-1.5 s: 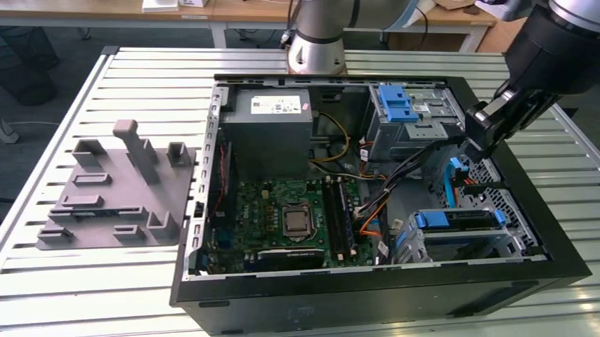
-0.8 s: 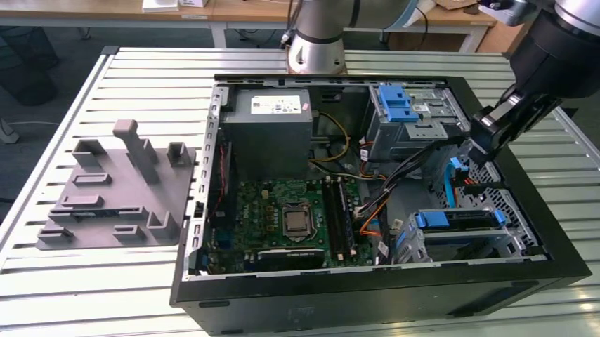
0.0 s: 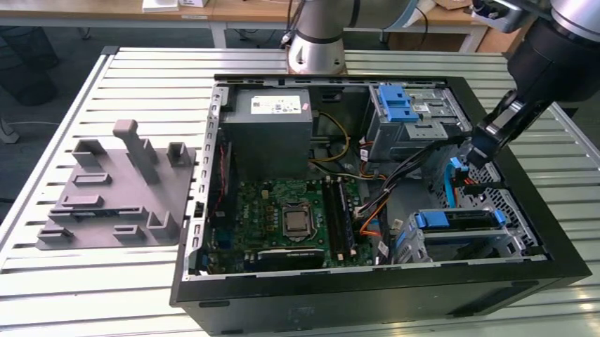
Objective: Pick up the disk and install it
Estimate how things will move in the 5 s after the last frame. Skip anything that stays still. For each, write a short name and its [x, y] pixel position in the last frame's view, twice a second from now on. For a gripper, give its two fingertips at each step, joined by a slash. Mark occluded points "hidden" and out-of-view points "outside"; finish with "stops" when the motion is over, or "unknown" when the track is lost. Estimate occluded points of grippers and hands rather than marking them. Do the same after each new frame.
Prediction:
gripper: [483, 156]/[477, 161] [483, 157]/[477, 163] [486, 162]/[480, 168] [489, 167]/[483, 172] [489, 167]/[483, 173] [489, 167]/[483, 173] [489, 167]/[483, 173] [489, 167]/[483, 174] [488, 168]/[483, 175] [488, 171]/[484, 178] [486, 173]/[482, 180]

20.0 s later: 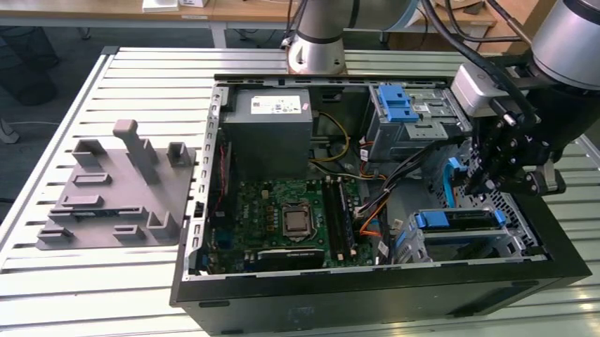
black power connector with red wires: [472, 190] [474, 193] [475, 196] [475, 198] [476, 198] [476, 199] [476, 199] [476, 199] [477, 200] [478, 205] [479, 207]
gripper: [480, 184]/[482, 189] [482, 186]/[484, 190] [481, 188]/[484, 192] [483, 193]/[485, 198] [483, 194]/[486, 198] [483, 194]/[486, 198] [483, 194]/[486, 198] [483, 194]/[486, 198] [483, 195]/[486, 199] [485, 201]/[487, 205] [484, 204]/[486, 208]

